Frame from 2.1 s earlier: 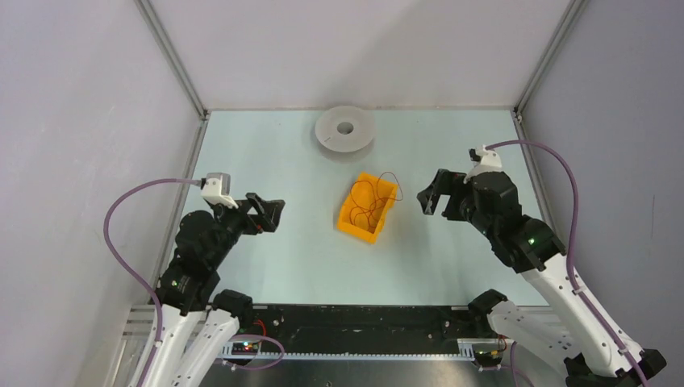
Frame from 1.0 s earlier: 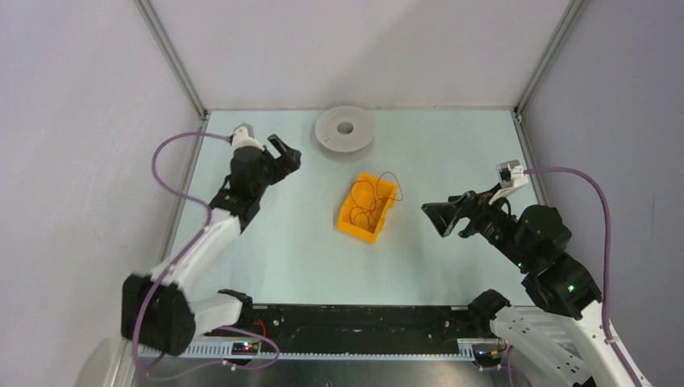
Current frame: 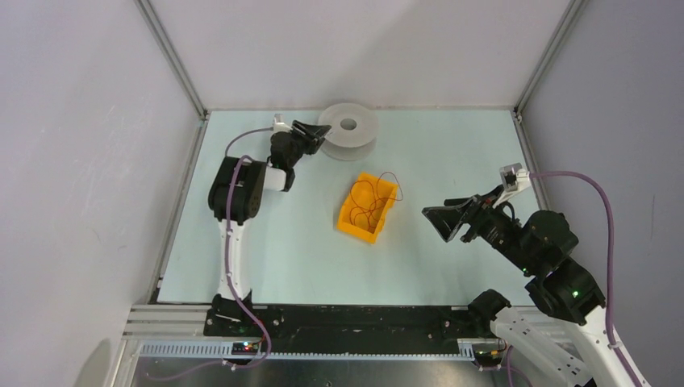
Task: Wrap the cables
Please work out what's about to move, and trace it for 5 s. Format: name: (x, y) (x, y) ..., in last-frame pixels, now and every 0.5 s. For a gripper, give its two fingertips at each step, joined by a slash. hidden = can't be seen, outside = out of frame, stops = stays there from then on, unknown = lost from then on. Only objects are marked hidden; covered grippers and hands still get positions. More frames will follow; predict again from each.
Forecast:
white plastic spool: (348, 130) (346, 130) (319, 138) (293, 189) (287, 201) (282, 211) (281, 217) (283, 218) (279, 217) stops
robot's left gripper: (327, 133)/(329, 126) (329, 133)/(329, 133) (307, 128)/(307, 128) (297, 180)/(297, 180) (286, 212)/(286, 212) (287, 207)/(292, 210) (286, 206)/(291, 209) (291, 209)/(291, 209) (291, 207)/(293, 208) (289, 188)/(300, 194) (309, 179)/(321, 187)
robot's right gripper: (423, 208)/(444, 200) (423, 204)/(440, 199) (423, 205)/(441, 201) (417, 212)/(436, 208) (410, 207)/(428, 204) (381, 207)/(392, 204) (369, 208)/(379, 205) (371, 211)/(374, 211) (378, 191)/(378, 191) (385, 168)/(385, 168) (396, 144)/(396, 144)

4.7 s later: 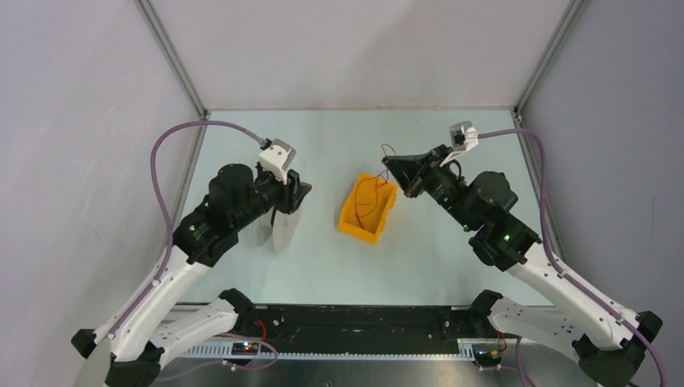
thin red cable: (375, 190) (386, 187) (399, 185) (413, 184) (419, 181) (418, 180) (420, 186) (416, 204) (413, 223) (405, 237) (400, 242)
robot's left gripper: (299, 179)/(310, 186) (321, 182)/(332, 191) (347, 197)/(356, 207) (363, 200)/(371, 214) (378, 209)/(385, 223) (367, 202)/(377, 215) (368, 214)/(378, 228) (371, 226)/(371, 226) (370, 210)/(370, 210) (366, 227)/(366, 227) (366, 231)/(366, 231)
robot's right gripper: (386, 157)/(386, 157) (404, 140)/(404, 140) (415, 138)/(415, 138) (444, 117)/(444, 117) (453, 115)/(453, 115) (453, 116)/(453, 116) (450, 116)/(450, 116) (463, 122)/(463, 122) (451, 169)/(469, 173) (401, 208)/(410, 194) (370, 229)/(374, 212)

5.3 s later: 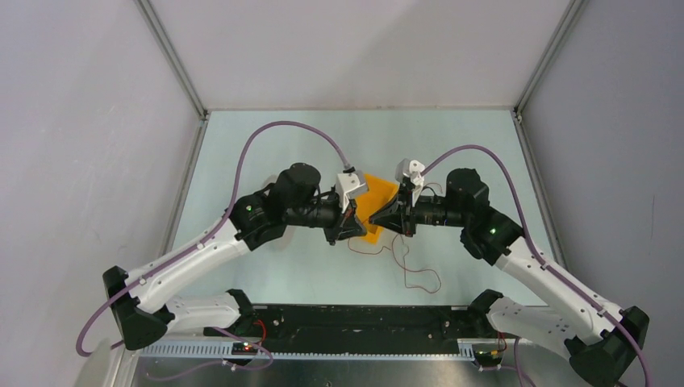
white plastic spool: (277, 214) (277, 214) (277, 214) (277, 214) (277, 214) (277, 214) (277, 214) (277, 214) (282, 217) (300, 233) (322, 252)
thin red cable: (400, 242) (398, 238) (396, 234) (391, 240) (386, 246) (384, 247) (387, 237) (394, 226) (396, 227) (396, 228) (416, 209)
robot's left gripper: (365, 232)/(365, 232) (352, 213)/(354, 217) (355, 210)/(358, 215) (352, 212)/(352, 212) (337, 218)/(337, 218) (333, 225)/(333, 225) (289, 189)/(302, 197) (248, 192)/(268, 196) (264, 200)/(264, 200) (283, 215)/(283, 215) (310, 237)/(310, 237)
robot's right gripper: (369, 219)/(369, 218) (381, 200)/(381, 200) (382, 193)/(382, 193) (389, 196)/(392, 191) (358, 207)/(364, 189) (337, 212)/(338, 207) (354, 181)/(354, 181) (381, 170)/(381, 170) (385, 175)/(385, 175) (380, 180)/(380, 180) (407, 156)/(407, 156)

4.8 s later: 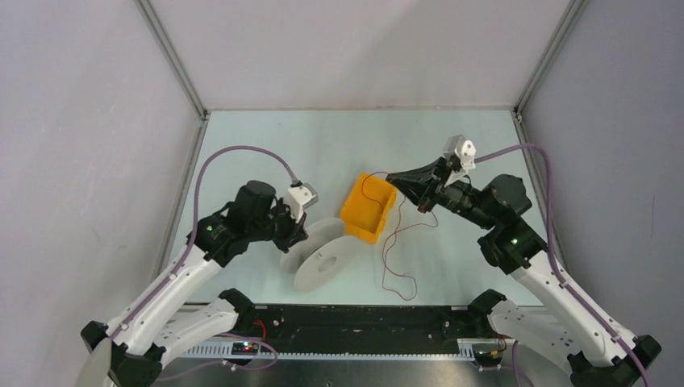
white plastic spool: (320, 253) (329, 250) (335, 249) stops
thin red cable: (398, 228) (457, 167) (455, 174) (428, 189) (401, 203) (388, 212) (391, 214) stops
robot's left gripper: (306, 236)/(306, 236) (317, 233)/(317, 233) (324, 230)/(325, 232) (321, 210)/(328, 218) (316, 190)/(326, 201) (327, 189)/(335, 199) (330, 198)/(330, 198) (323, 209)/(323, 209) (321, 215)/(321, 215) (317, 217)/(321, 223) (320, 224)/(324, 230)
robot's right gripper: (388, 175)/(388, 175) (508, 52)/(508, 52) (451, 105)/(451, 105) (372, 166)/(372, 166) (356, 178)/(356, 178) (354, 179)/(354, 179) (359, 186)/(362, 177) (341, 196)/(346, 179) (330, 205)/(330, 205) (335, 215)/(335, 215) (338, 221)/(338, 221)

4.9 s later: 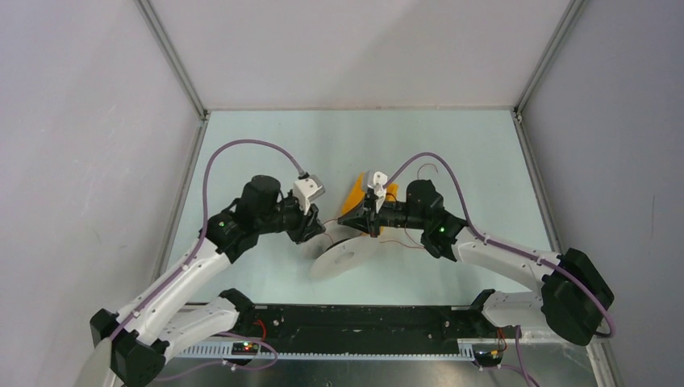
white plastic spool: (338, 247) (338, 247) (338, 247) (340, 247) (342, 247) (337, 246) (331, 236) (325, 223) (326, 212) (324, 197) (312, 172)
thin red cable: (393, 219) (393, 220) (393, 221) (393, 221) (393, 221) (394, 222) (393, 222) (386, 223) (382, 220) (378, 215) (371, 210)
robot's left gripper: (319, 222)/(324, 229) (322, 223)/(327, 229) (325, 223)/(330, 229) (326, 225)/(330, 230) (329, 230)/(329, 230) (323, 230)/(323, 230) (309, 224)/(309, 224) (298, 211)/(298, 211) (299, 205)/(299, 205) (298, 193)/(298, 193) (283, 163)/(283, 163)
robot's right gripper: (338, 220)/(338, 220) (341, 225)/(341, 225) (344, 227)/(344, 227) (345, 226)/(345, 226) (345, 223)/(345, 222) (361, 215)/(367, 197) (382, 219)/(393, 194) (382, 231)/(393, 207) (364, 240)/(372, 217) (357, 241)/(363, 223) (361, 244)/(363, 240)

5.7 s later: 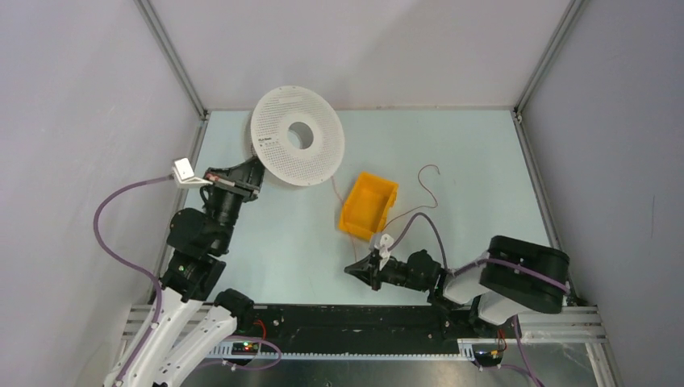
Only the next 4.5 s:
white plastic spool: (295, 137) (283, 139) (285, 147) (296, 163) (306, 204) (311, 226) (320, 230) (326, 220) (324, 206) (305, 183)
thin red cable: (361, 204) (335, 214) (327, 226) (331, 222) (342, 215) (348, 218) (351, 221) (344, 224) (346, 223) (343, 215)
robot's left gripper: (264, 153)/(264, 153) (257, 151)/(257, 151) (253, 154)/(253, 154) (274, 163)/(274, 163) (284, 196)/(284, 196) (295, 222)/(295, 222) (298, 215)/(298, 215) (298, 206)/(298, 206) (294, 196)/(294, 196) (272, 182)/(272, 182)
robot's right gripper: (344, 268)/(344, 268) (316, 277)/(316, 277) (313, 293)/(313, 293) (302, 276)/(302, 276) (319, 220)/(319, 220) (340, 198)/(340, 198) (367, 204)/(368, 203) (365, 224)/(368, 219) (344, 246)/(349, 237) (336, 262)/(340, 255)

